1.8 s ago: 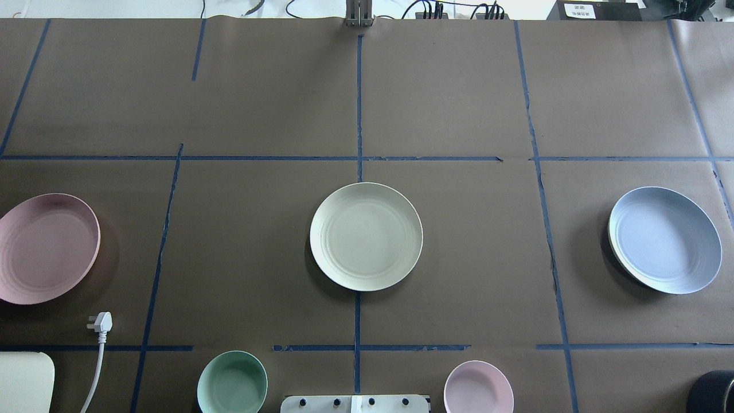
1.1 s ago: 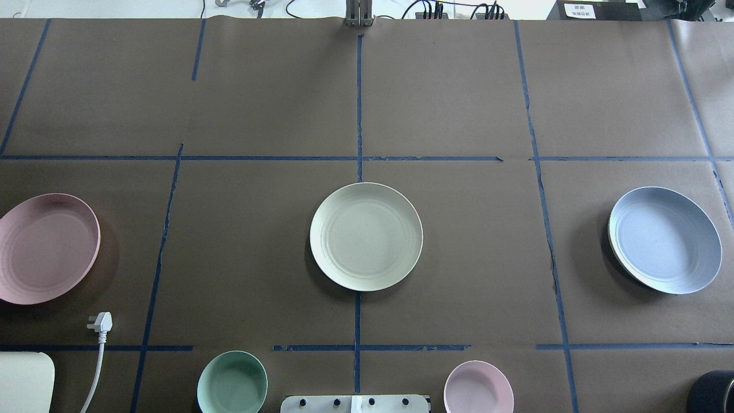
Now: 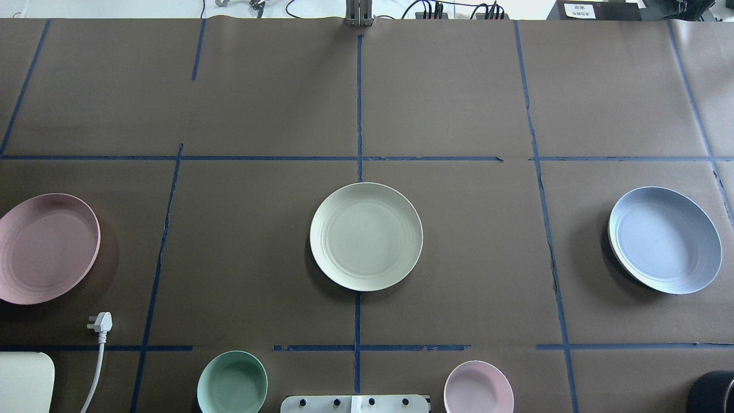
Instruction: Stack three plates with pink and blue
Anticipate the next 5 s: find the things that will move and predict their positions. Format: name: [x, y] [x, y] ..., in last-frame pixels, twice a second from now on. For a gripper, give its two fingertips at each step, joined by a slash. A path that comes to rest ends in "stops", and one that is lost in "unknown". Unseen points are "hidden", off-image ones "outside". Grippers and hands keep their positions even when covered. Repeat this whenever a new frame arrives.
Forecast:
pink plate: [46, 248] [46, 248] [46, 247] [72, 230] [153, 176] [253, 178] [353, 199] [364, 226] [366, 235] stops
robot's left gripper: outside outside/[5, 230] outside/[14, 239] [20, 228]/[22, 228] [115, 172]/[117, 172] [223, 173]/[225, 172] [297, 207]/[299, 207] [305, 218]/[322, 214] [279, 210]/[317, 201] [254, 198]/[292, 187] [253, 196]/[290, 185]
robot's right gripper: outside outside outside outside outside outside outside outside outside [718, 208]/outside [702, 225]/outside

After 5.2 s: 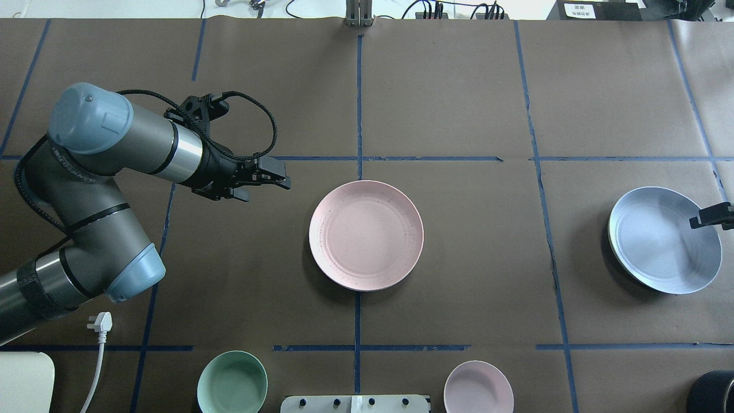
blue plate: [665, 240] [649, 227] [545, 218] [428, 210] [372, 222] [367, 235] stops
robot's left gripper: [253, 196]/[291, 185] [253, 195]/[290, 184] [253, 193]/[291, 181] [254, 192]/[292, 180] [254, 192]/[292, 180] [248, 185]/[286, 173] [189, 164]/[228, 158] [63, 151]/[104, 157] outside outside outside
robot's right gripper: [704, 228]/outside [710, 229]/[713, 229] [609, 194]/[611, 195] [471, 206]/[473, 207] [429, 236]/[431, 236] [422, 233]/[437, 238] [506, 173]/[545, 185] [648, 167]/[692, 165] outside outside outside

